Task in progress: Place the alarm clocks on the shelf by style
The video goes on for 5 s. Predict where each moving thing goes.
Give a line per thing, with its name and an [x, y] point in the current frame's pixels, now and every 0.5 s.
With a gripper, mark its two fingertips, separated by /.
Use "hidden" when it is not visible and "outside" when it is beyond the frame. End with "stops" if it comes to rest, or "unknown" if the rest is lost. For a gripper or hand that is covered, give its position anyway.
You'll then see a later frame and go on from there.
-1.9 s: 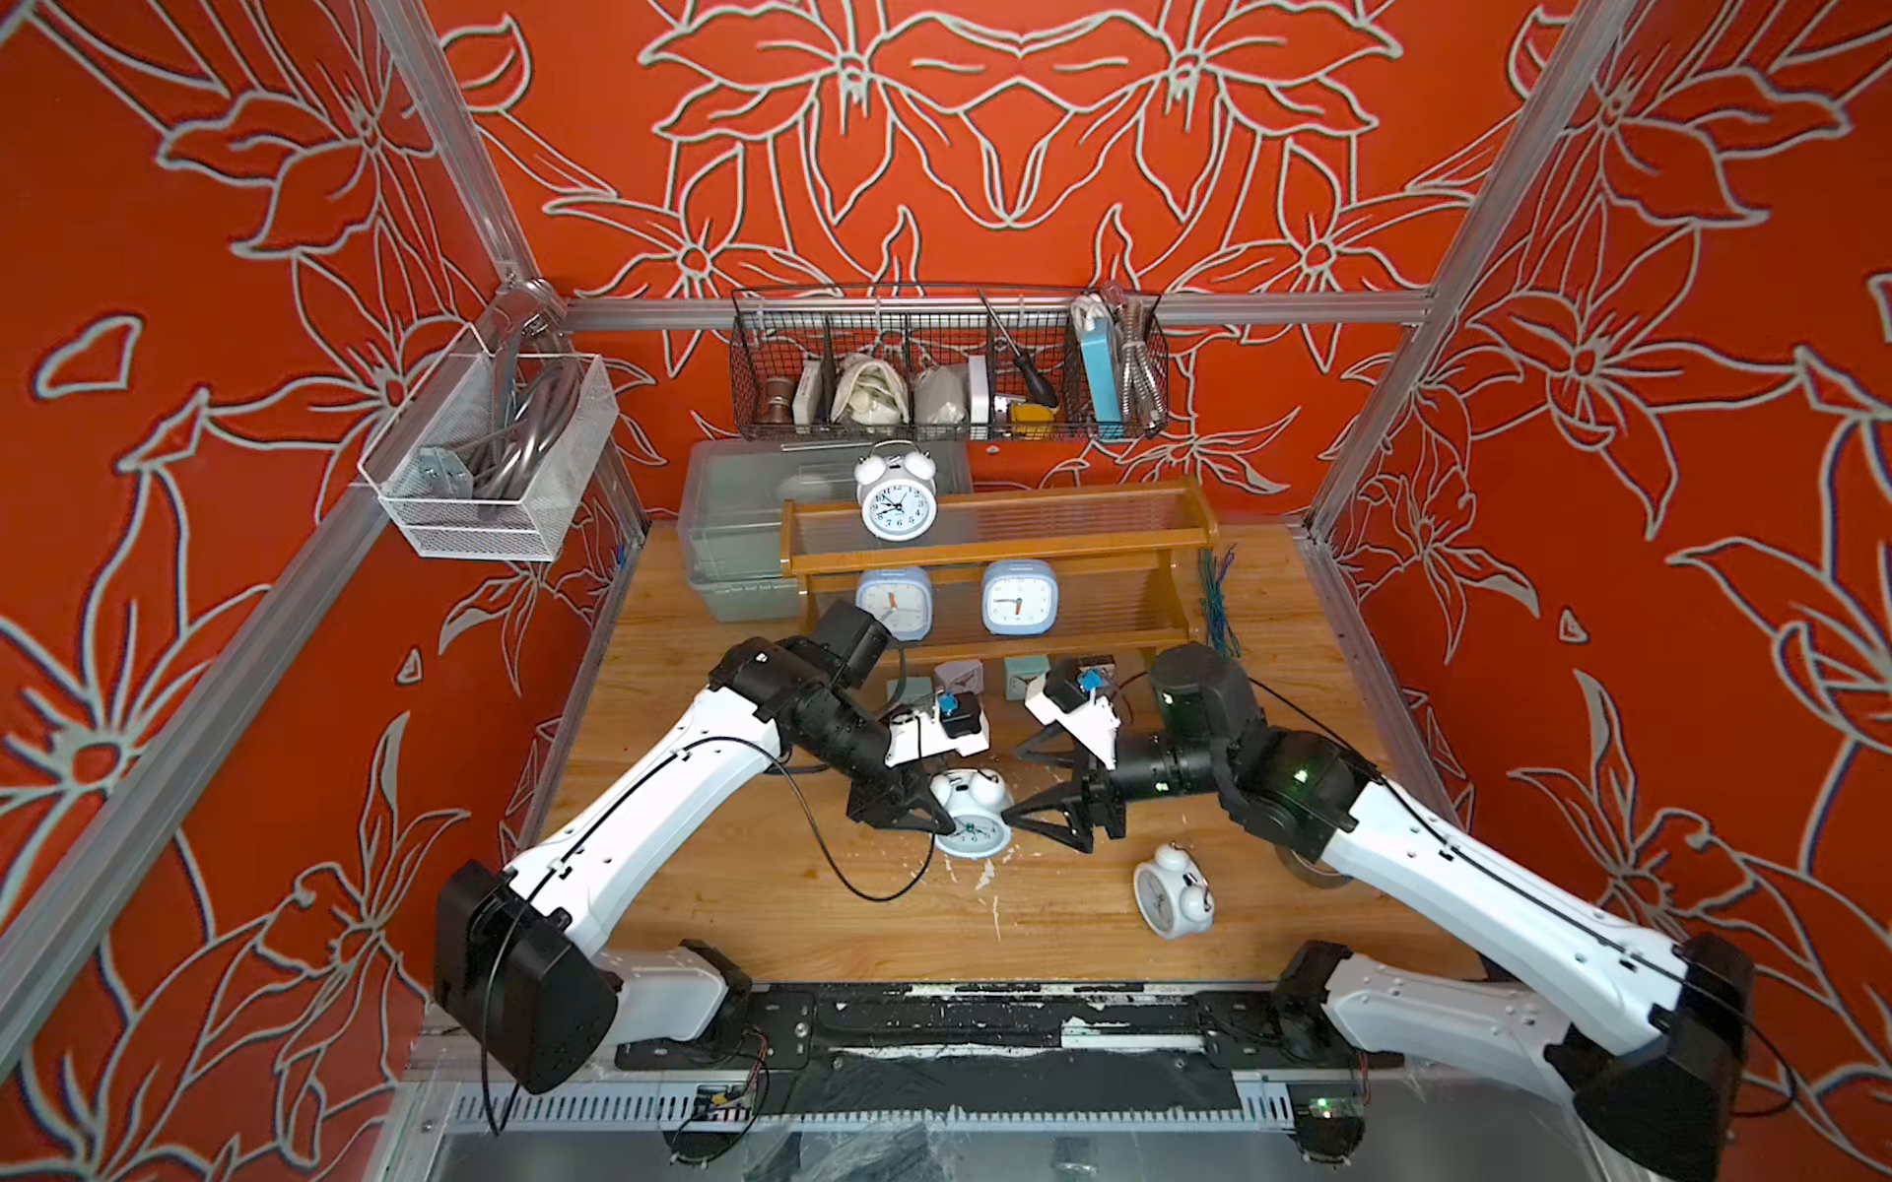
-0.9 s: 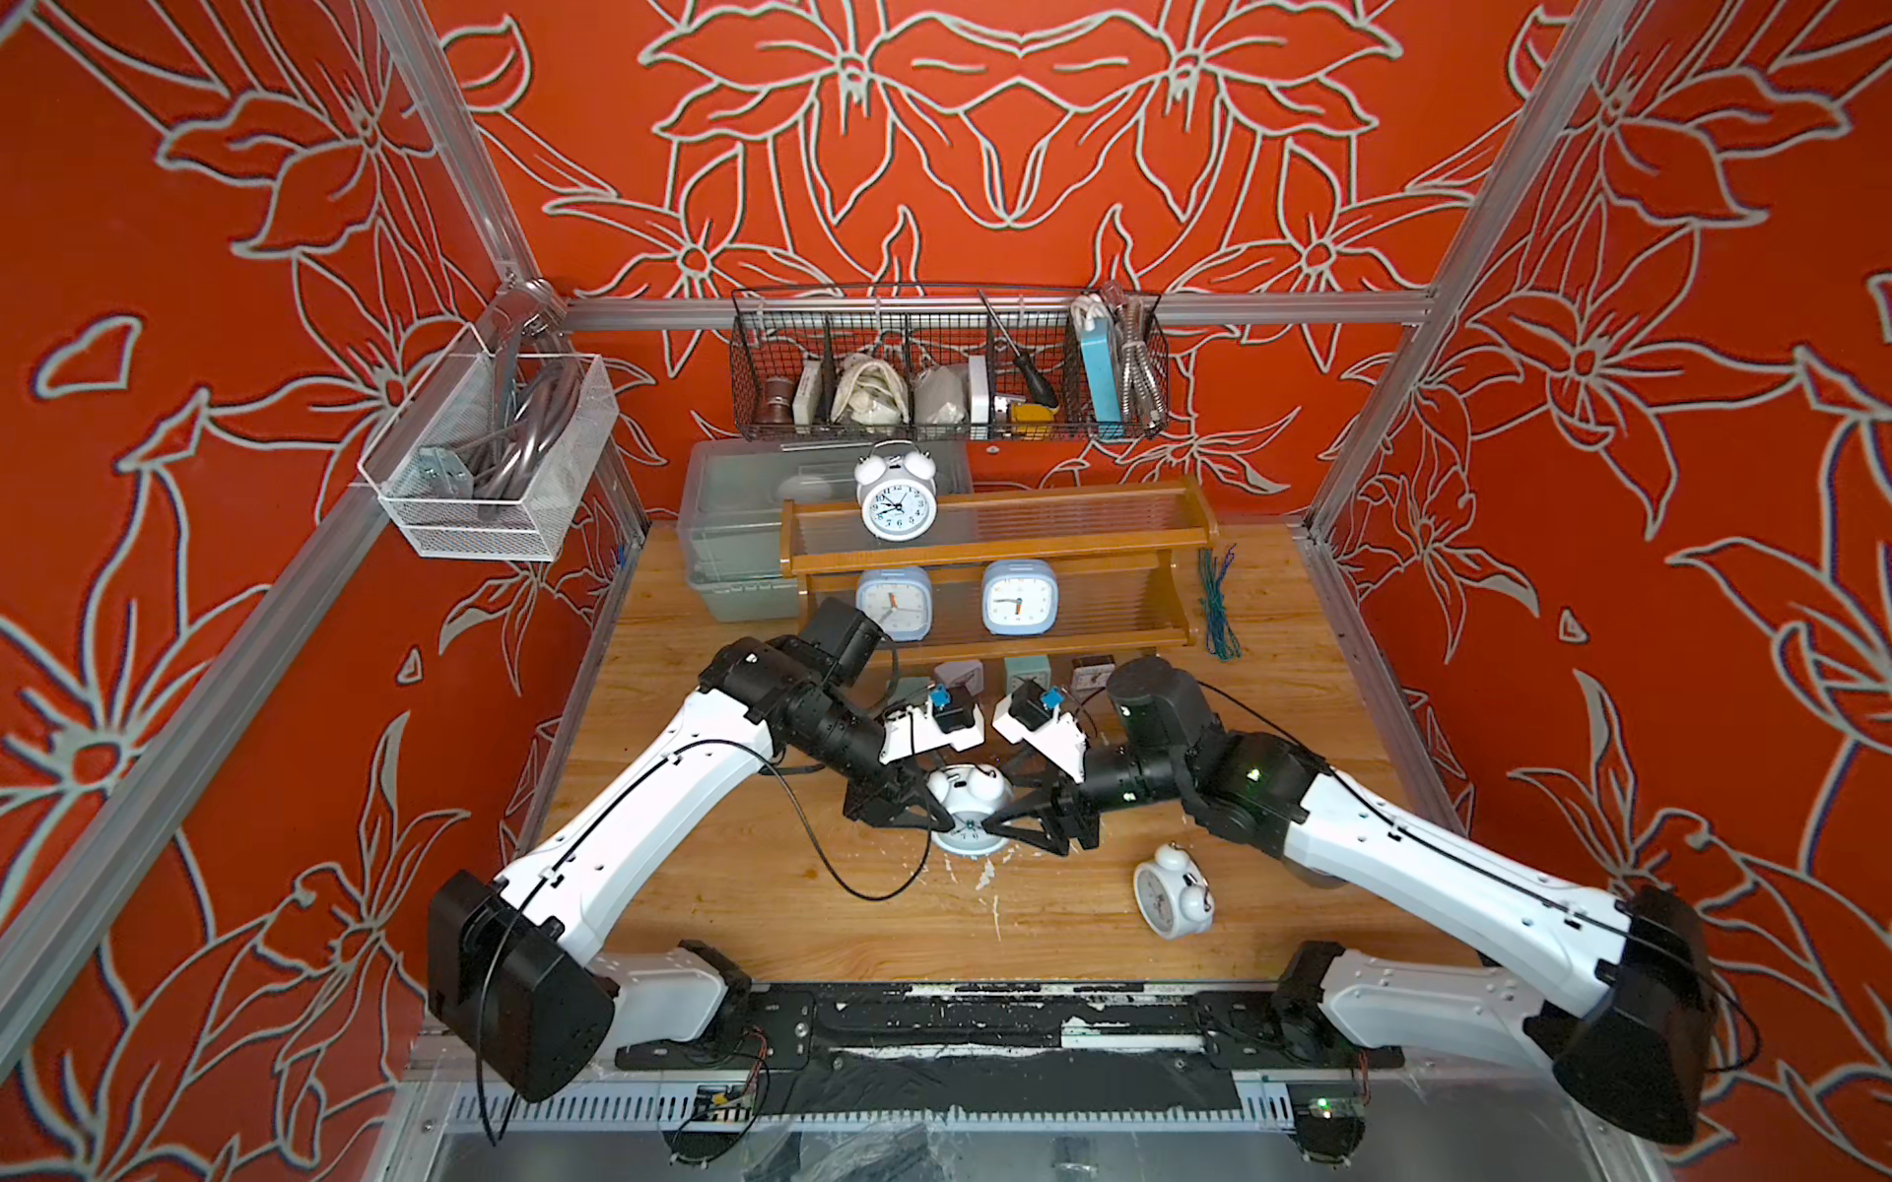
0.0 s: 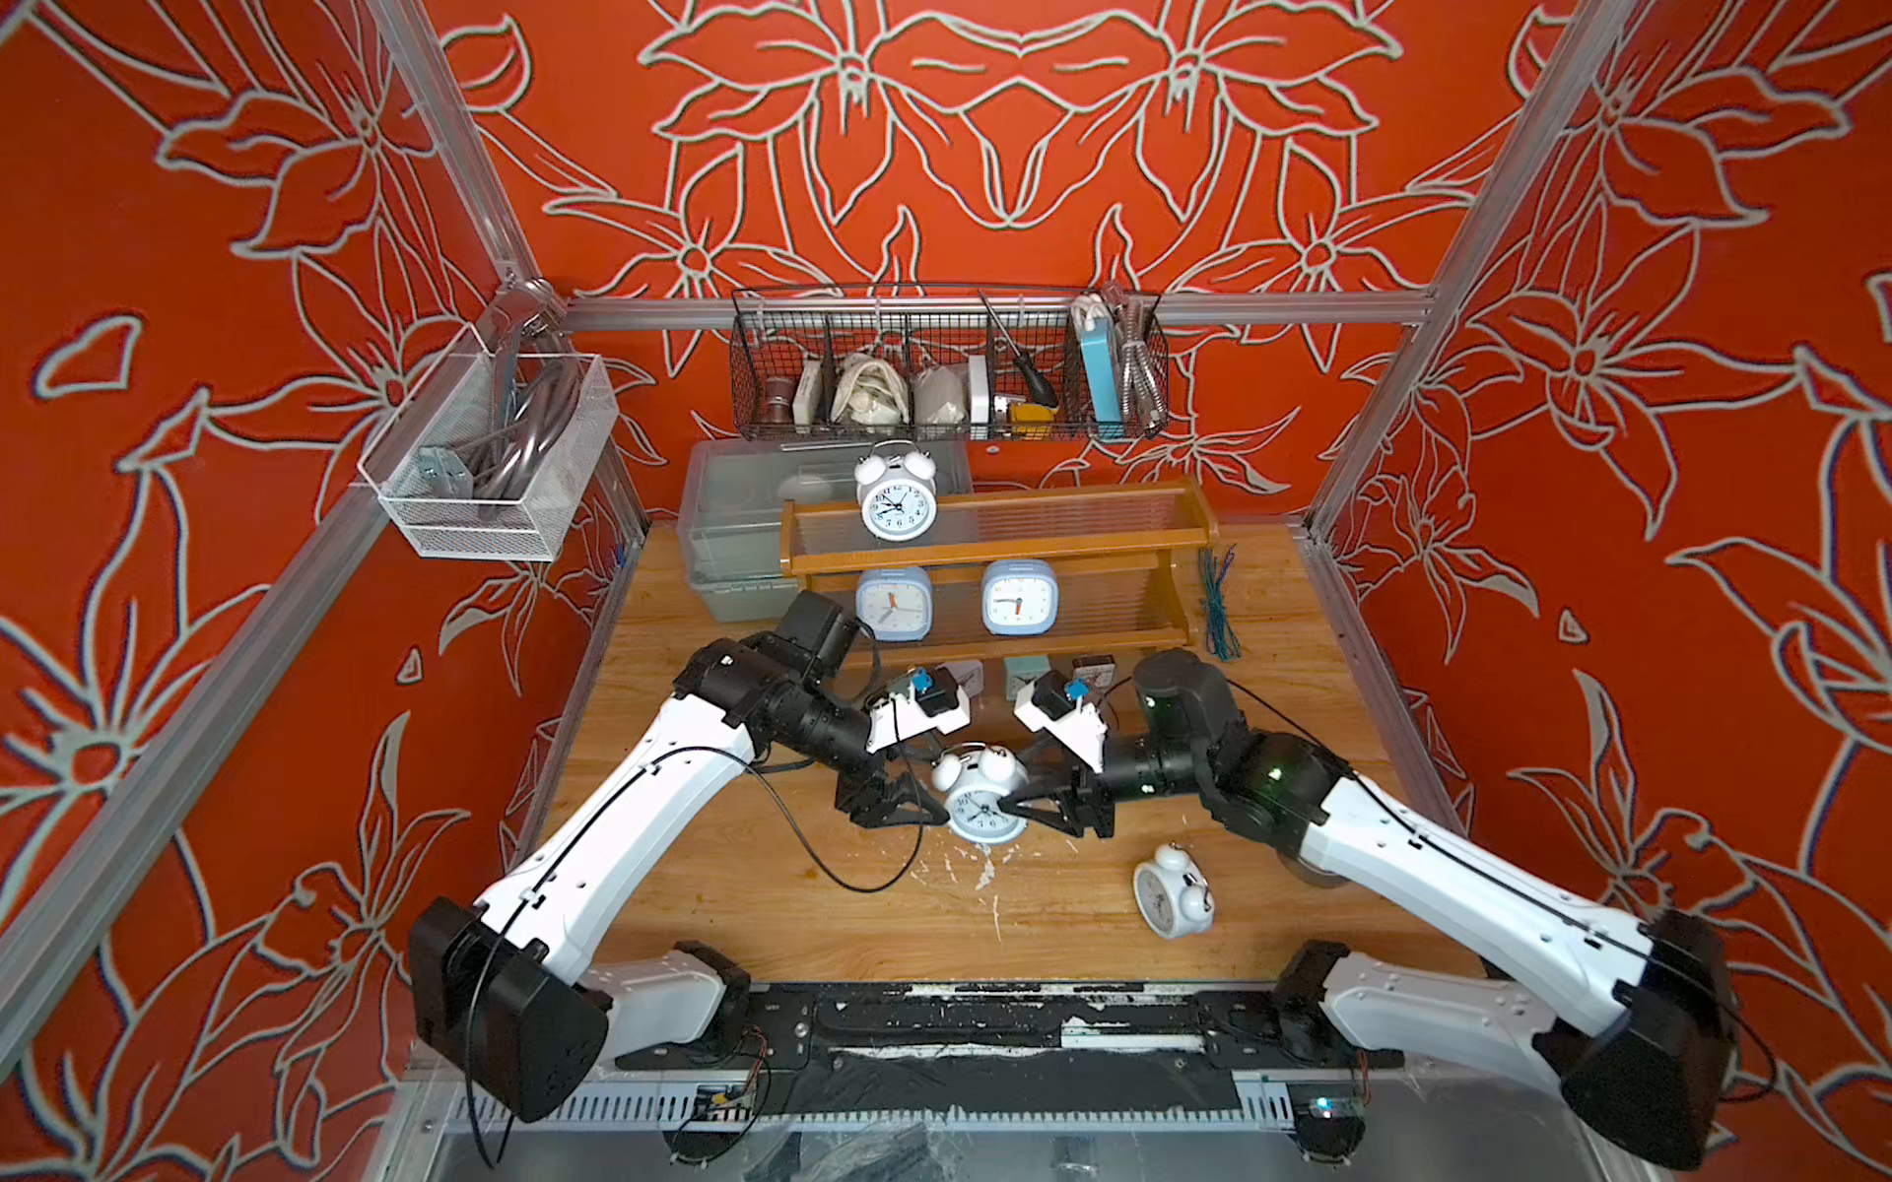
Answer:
white twin-bell alarm clock: [982, 798] [1005, 718] [1005, 709] [999, 713] [995, 724] [992, 734] [990, 737] [1000, 718] [1028, 623] [1037, 523] [1021, 485]
robot's left gripper: [944, 762]/[945, 818] [929, 731]/[939, 784] [957, 707]/[970, 744] [973, 720]/[980, 754] [972, 732]/[977, 756] [970, 740]/[973, 765] [968, 744]/[972, 769] [967, 742]/[972, 778] [943, 740]/[950, 783] [938, 769]/[940, 813] [937, 773]/[937, 819]
robot's right gripper: [1001, 802]/[1008, 765] [1024, 725]/[1033, 696] [1025, 717]/[1033, 691] [1017, 720]/[1024, 696] [1016, 729]/[1023, 705] [1008, 740]/[1016, 708] [1002, 732]/[1007, 705] [1002, 731]/[1005, 706] [1053, 616]/[1059, 592] [1057, 498]/[1061, 472] [1034, 460]/[1037, 439]

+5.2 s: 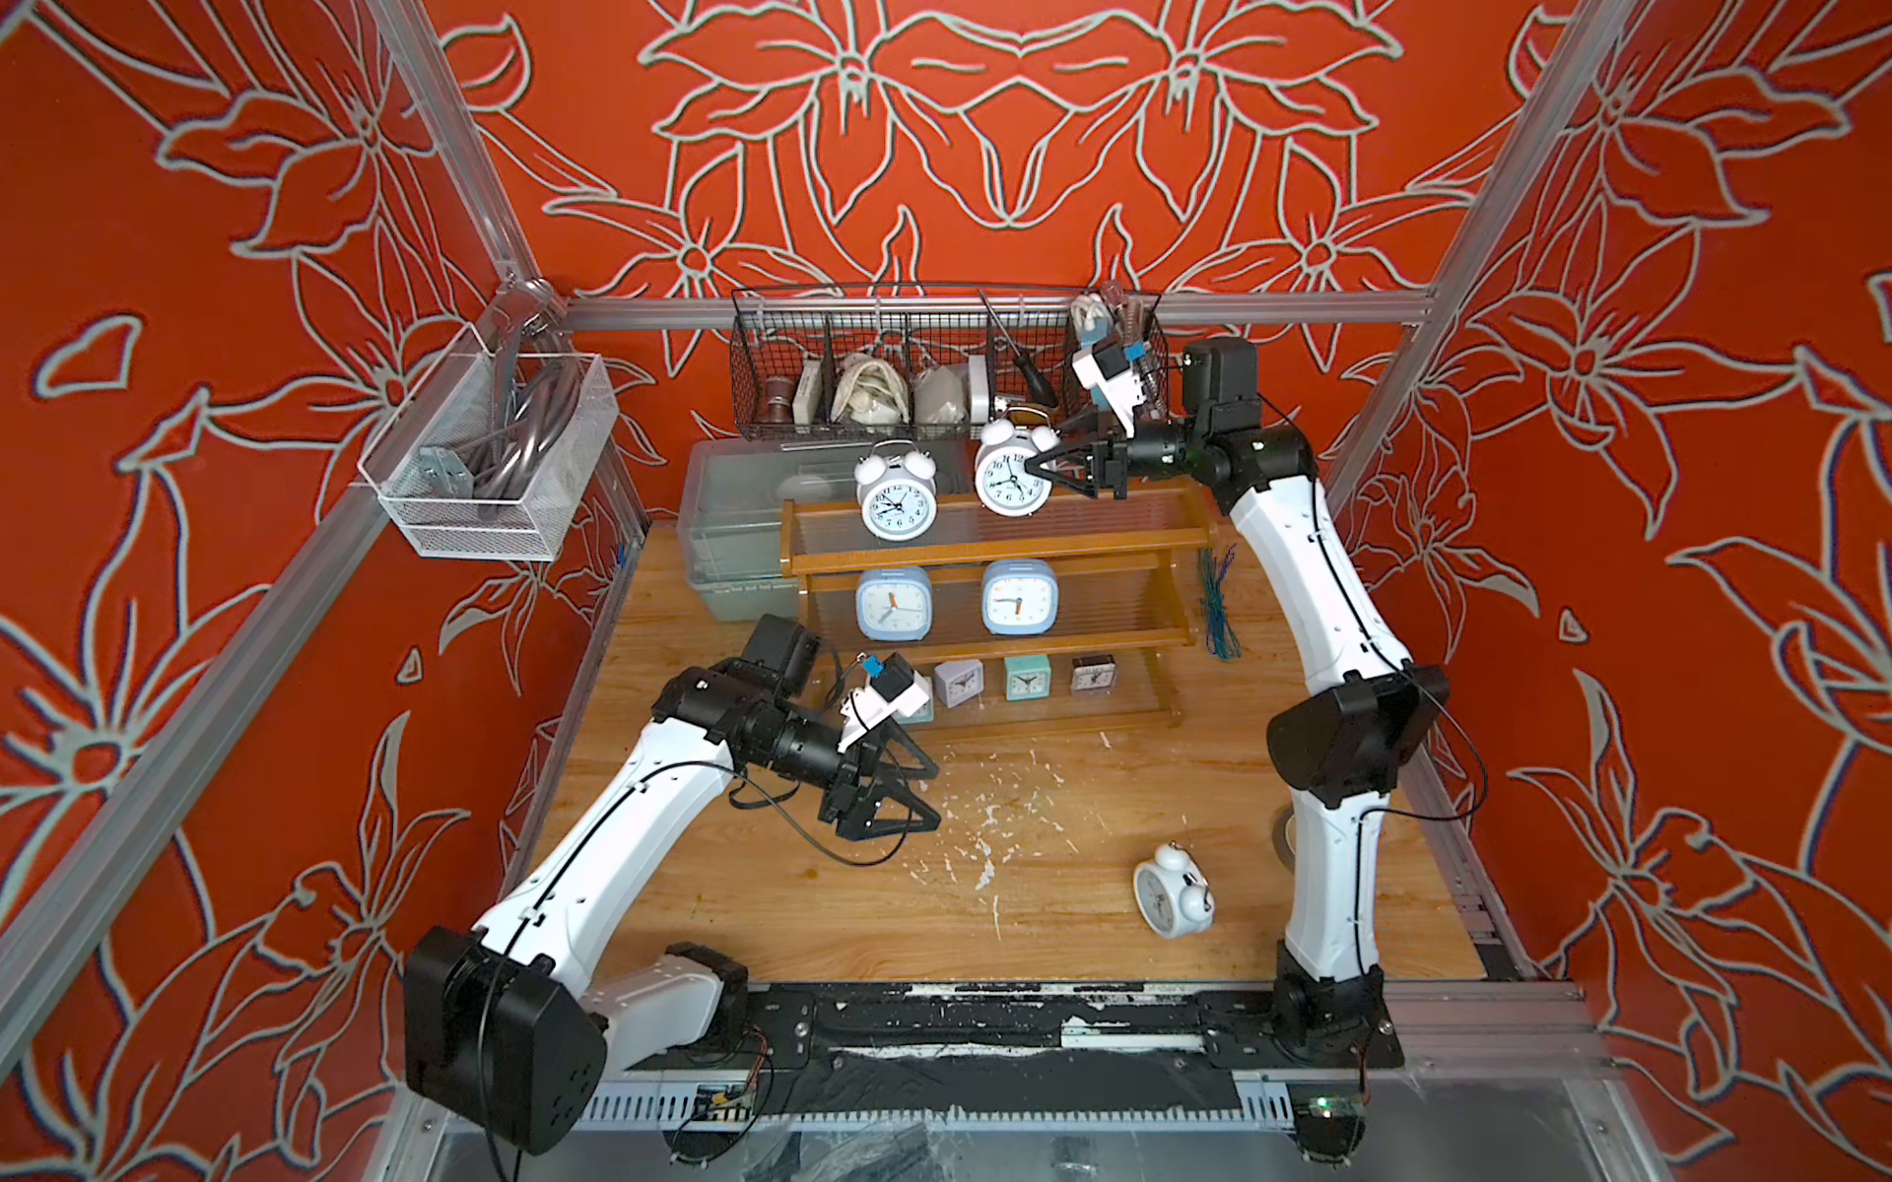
robot's right gripper: [1027, 464]/[1031, 444] [1005, 482]/[1010, 462] [1004, 482]/[1009, 461] [1000, 487]/[1008, 457] [1009, 490]/[1025, 443] [1057, 521]/[1097, 479] [1073, 661]/[1127, 637] [1124, 776]/[1196, 772] [1153, 869]/[1234, 863] [1151, 882]/[1216, 876] [1154, 886]/[1192, 882]

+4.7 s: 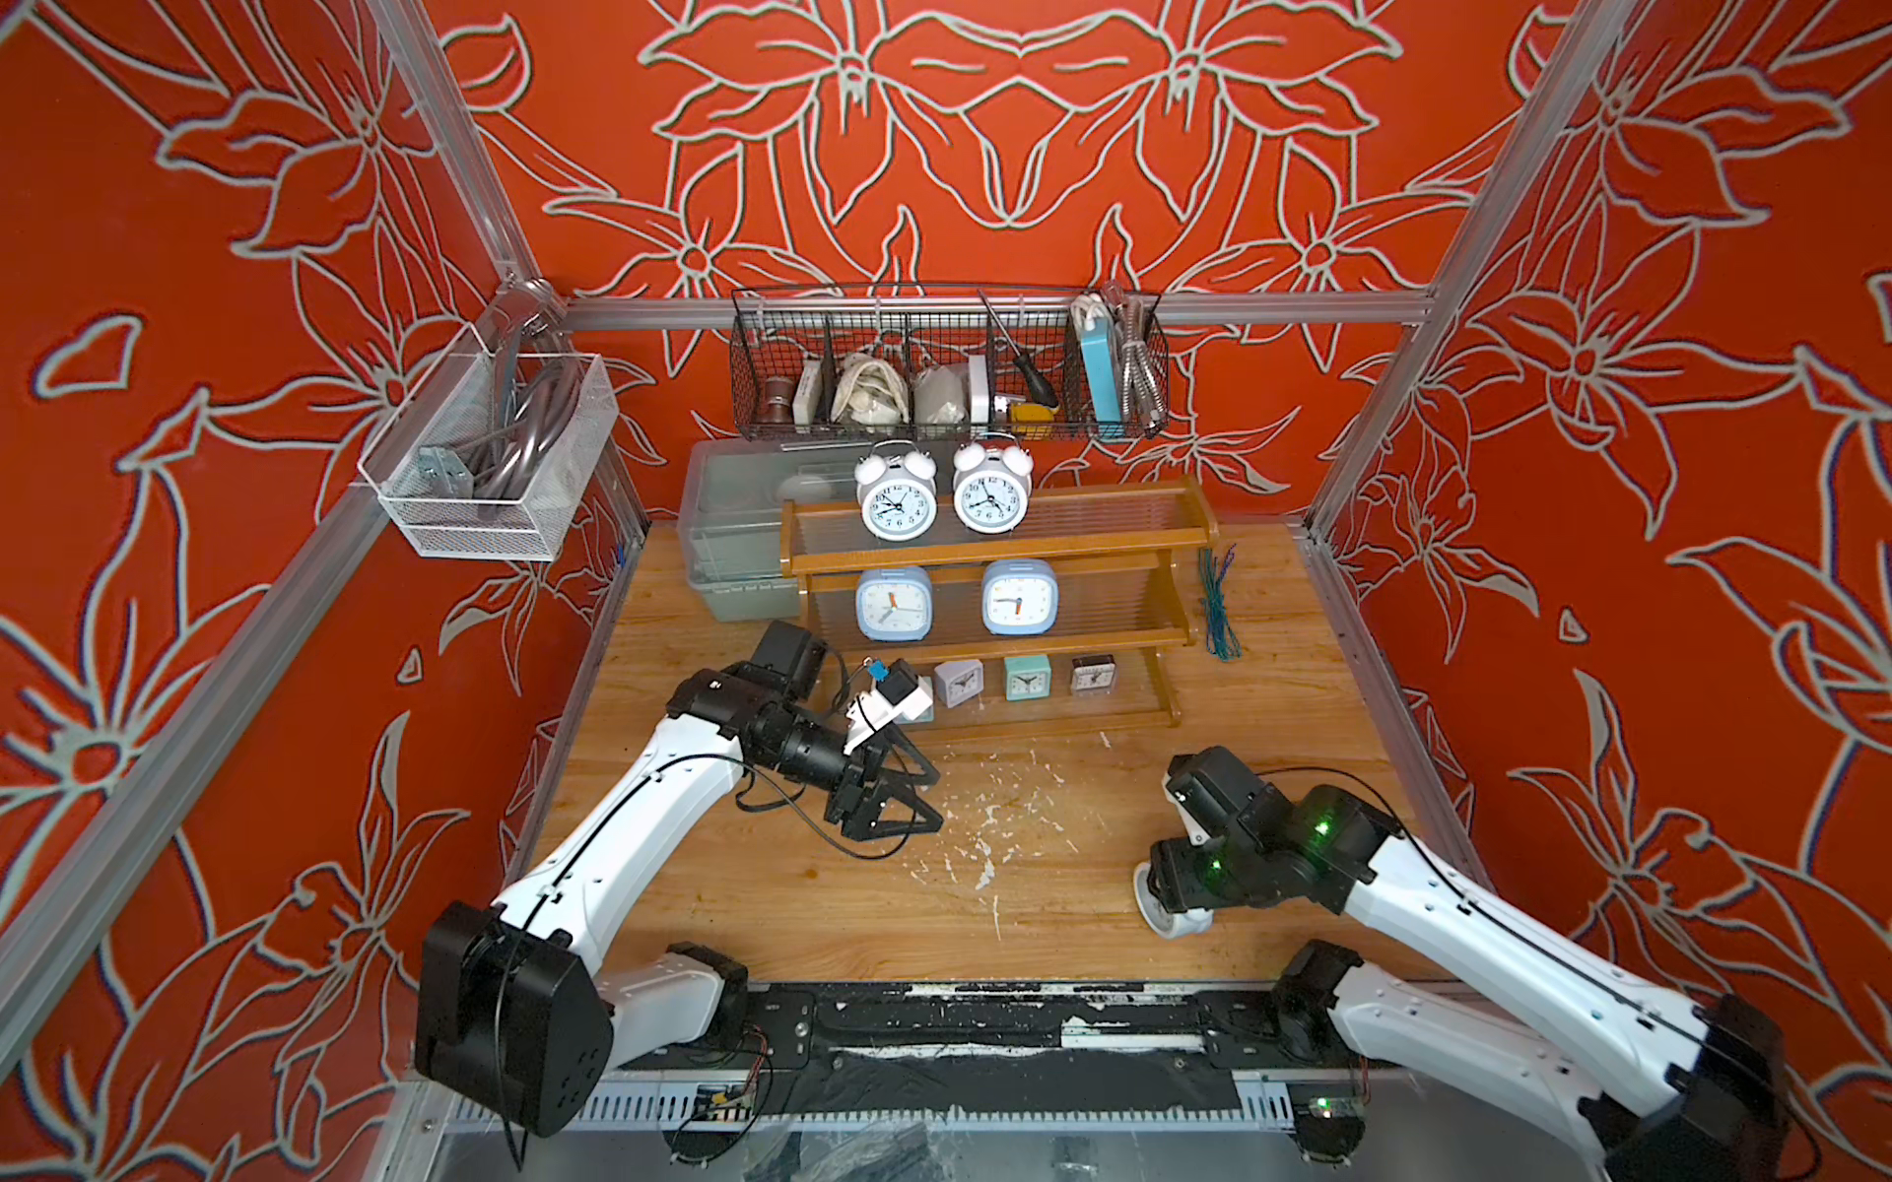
white twin-bell alarm clock: [1174, 892] [1159, 885] [1113, 869] [1039, 851] [1006, 853] [990, 848] [982, 845] [979, 833] [979, 759] [980, 717] [983, 711]
robot's left gripper: [937, 779]/[938, 823] [937, 778]/[939, 822] [946, 793]/[947, 838] [963, 820]/[964, 867] [963, 828]/[964, 874] [966, 832]/[967, 874] [966, 840]/[967, 866] [964, 828]/[967, 852] [956, 753]/[963, 774] [963, 720]/[971, 733] [969, 720]/[972, 731]
robot's right gripper: [1152, 884]/[1202, 879] [1153, 887]/[1191, 882] [1100, 858]/[1131, 846] [1038, 853]/[1052, 831] [1010, 852]/[1016, 830] [998, 847]/[1000, 826] [990, 843]/[990, 821] [992, 835]/[1002, 786] [999, 752]/[1030, 724] [989, 735]/[1011, 717] [995, 716]/[1008, 708]

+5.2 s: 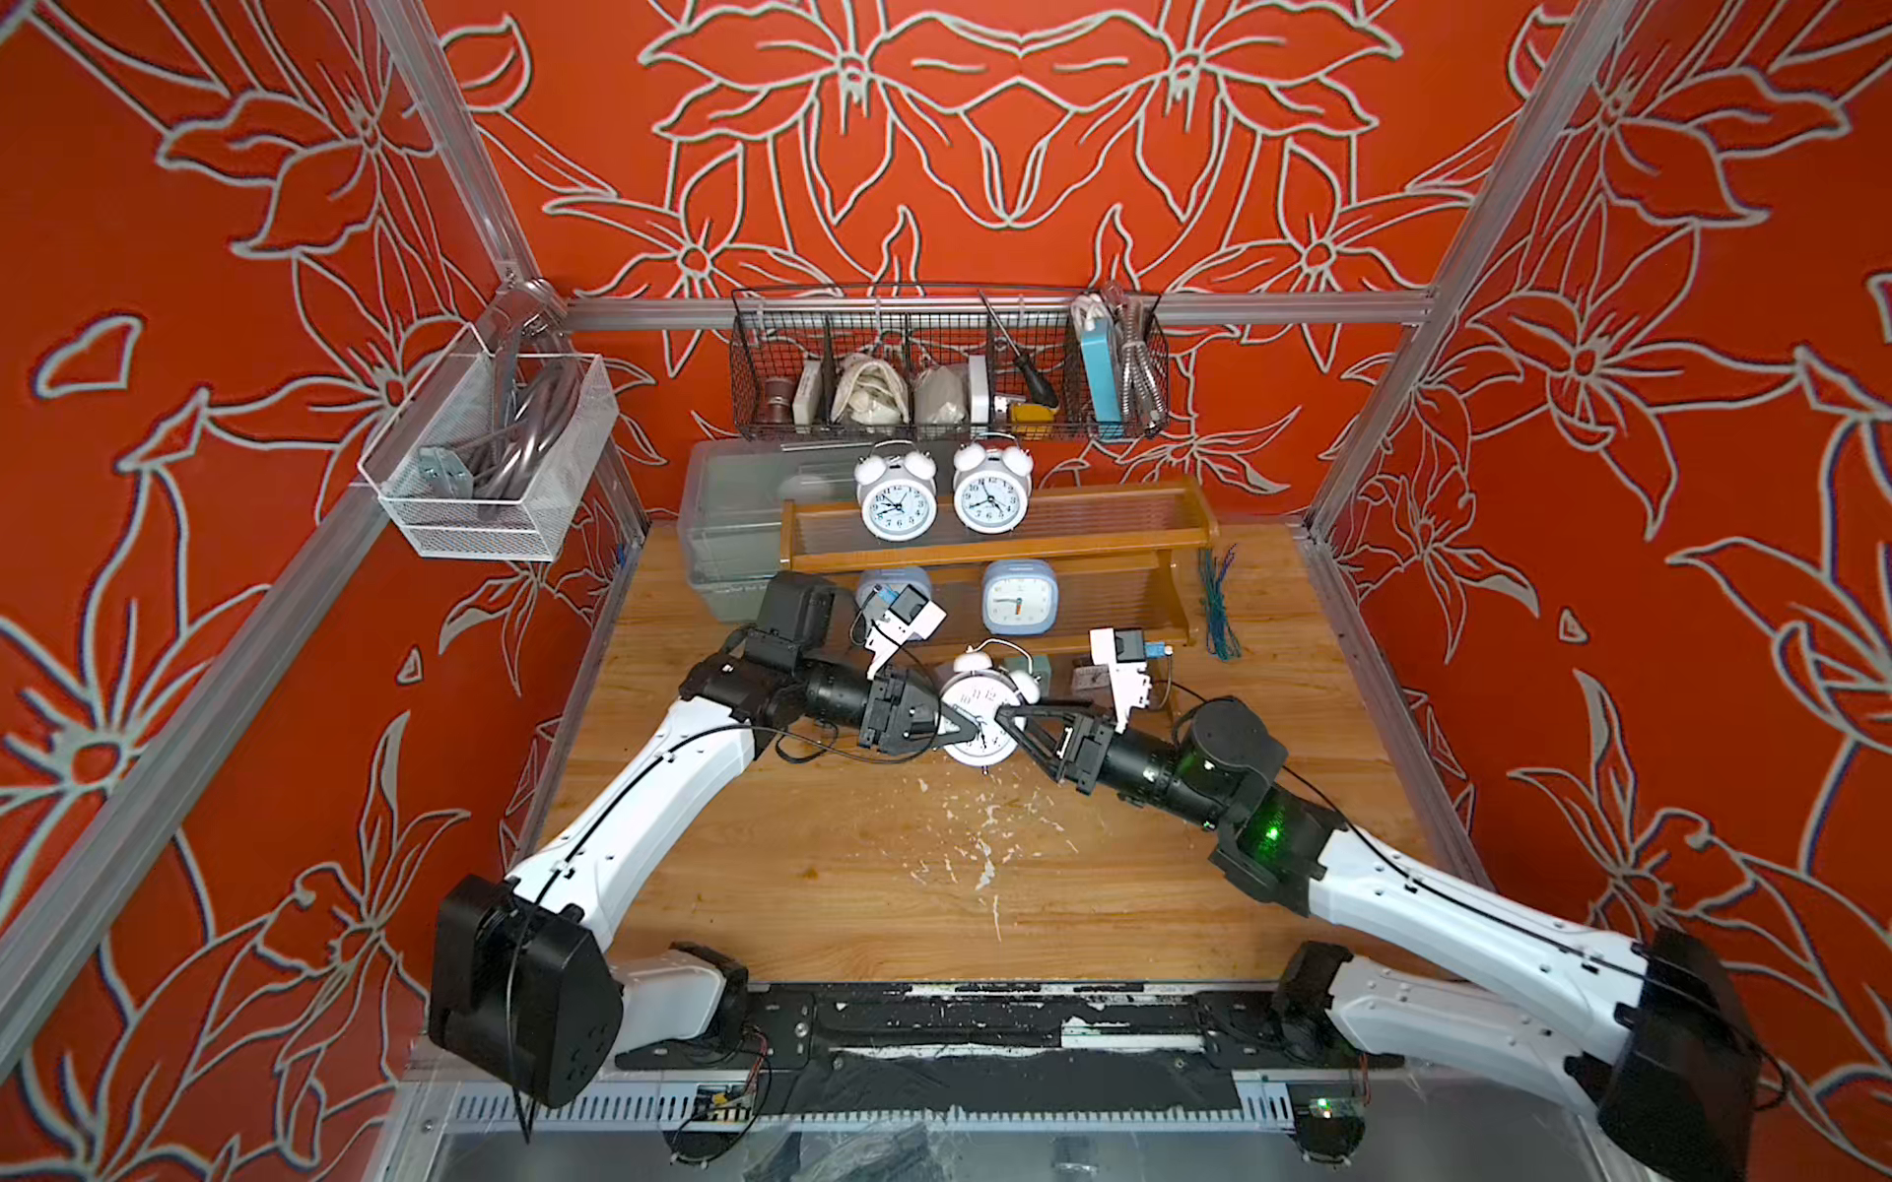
white twin-bell alarm clock: [984, 712] [1002, 704] [1054, 647] [1102, 541] [1123, 467] [1108, 465] [1102, 480] stops
robot's left gripper: [969, 720]/[972, 731] [969, 724]/[971, 741] [941, 721]/[944, 744] [932, 740]/[932, 772] [928, 750]/[928, 786] stops
robot's right gripper: [997, 715]/[1008, 708] [1001, 721]/[1014, 710] [1074, 652]/[1090, 631] [1128, 531]/[1135, 507] [1145, 462]/[1142, 445] [1132, 461]/[1129, 446] [1118, 484]/[1120, 466] [1108, 484]/[1112, 465] [1105, 483]/[1109, 462] [1105, 489]/[1112, 463] [1118, 496]/[1131, 453]

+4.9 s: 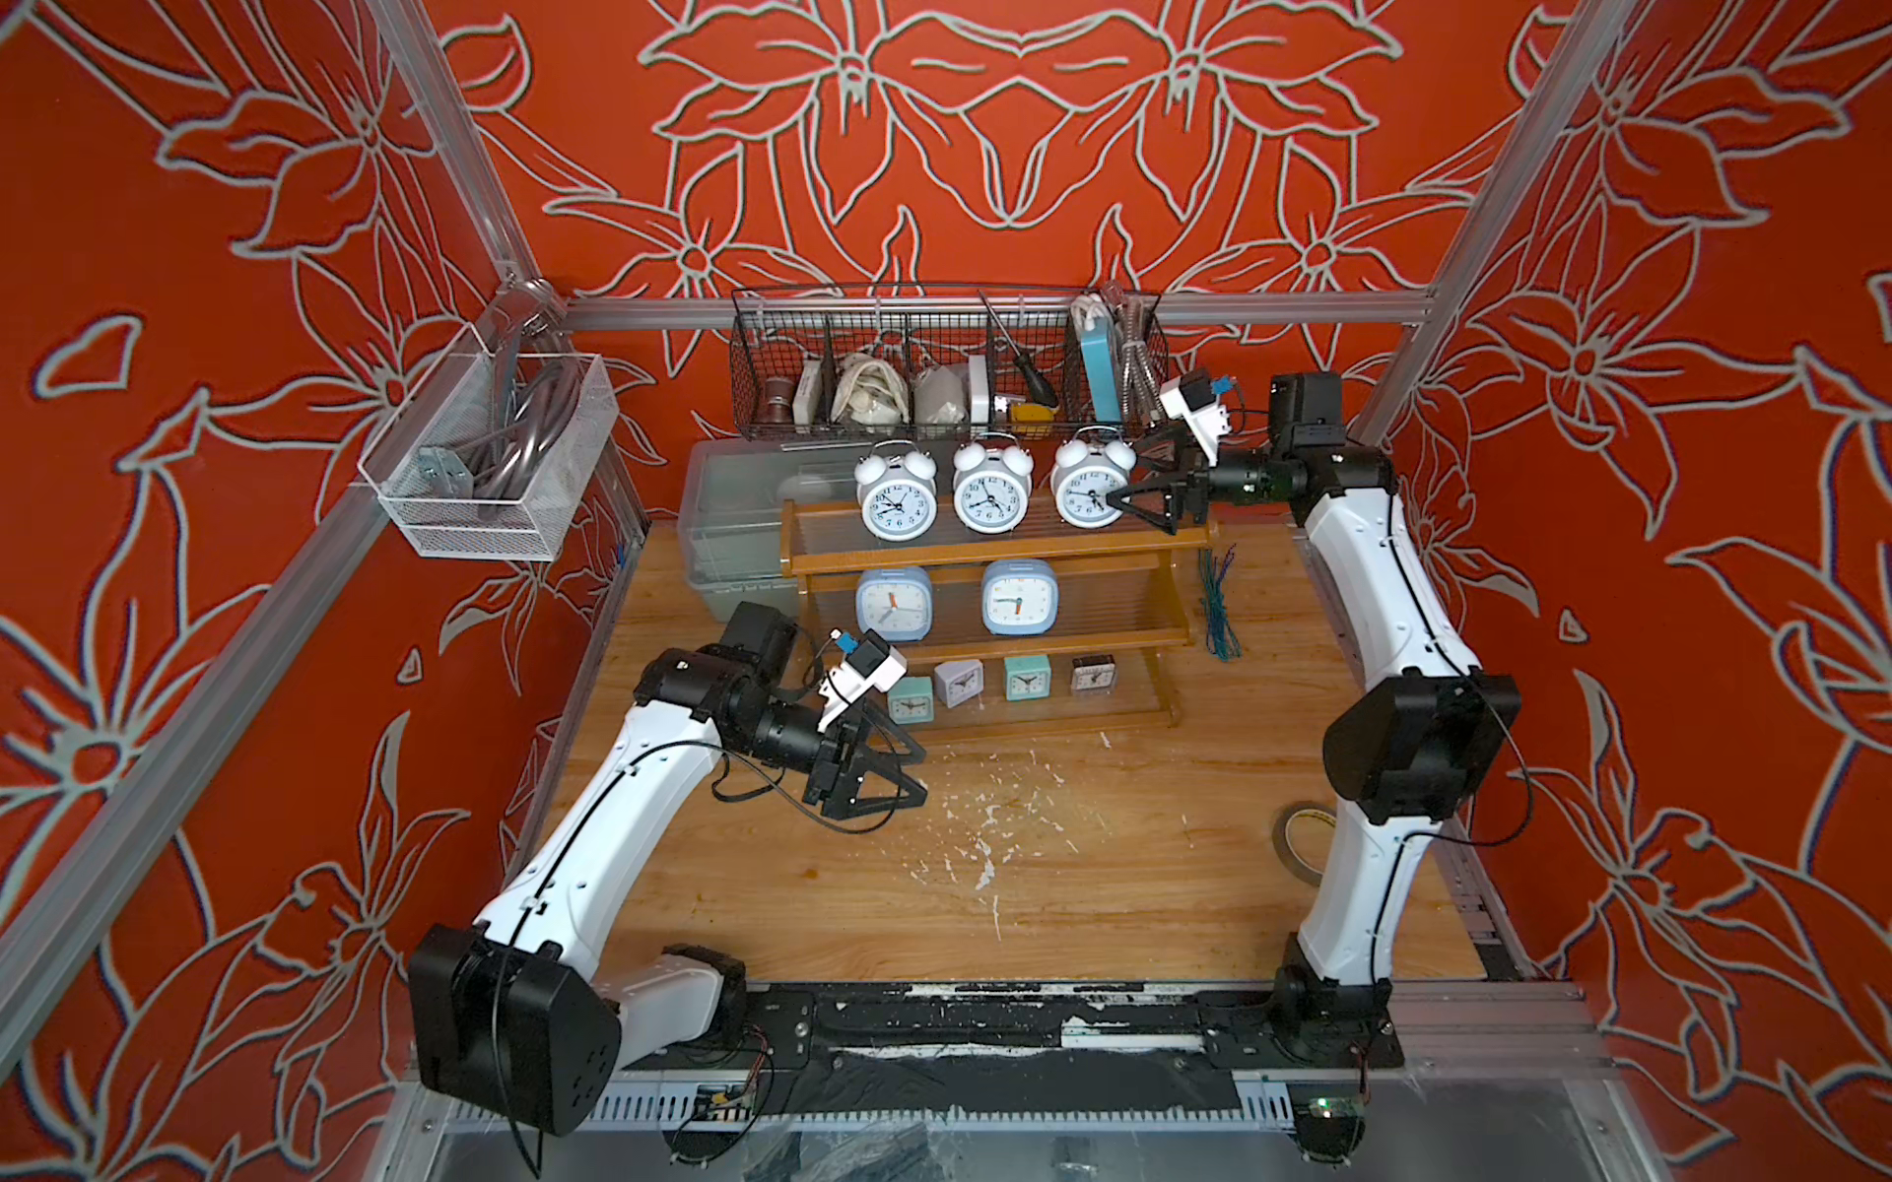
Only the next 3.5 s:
robot's left gripper: [923, 756]/[923, 795] [912, 750]/[918, 789] [865, 710]/[898, 746] [808, 709]/[867, 745] [771, 714]/[838, 739] [769, 715]/[836, 734] [764, 716]/[831, 728] [750, 692]/[820, 697]
robot's right gripper: [1111, 496]/[1123, 453] [1159, 501]/[1191, 459] [1214, 557]/[1286, 552] [1232, 664]/[1312, 668] [1222, 676]/[1297, 680] [1210, 679]/[1283, 680] stops

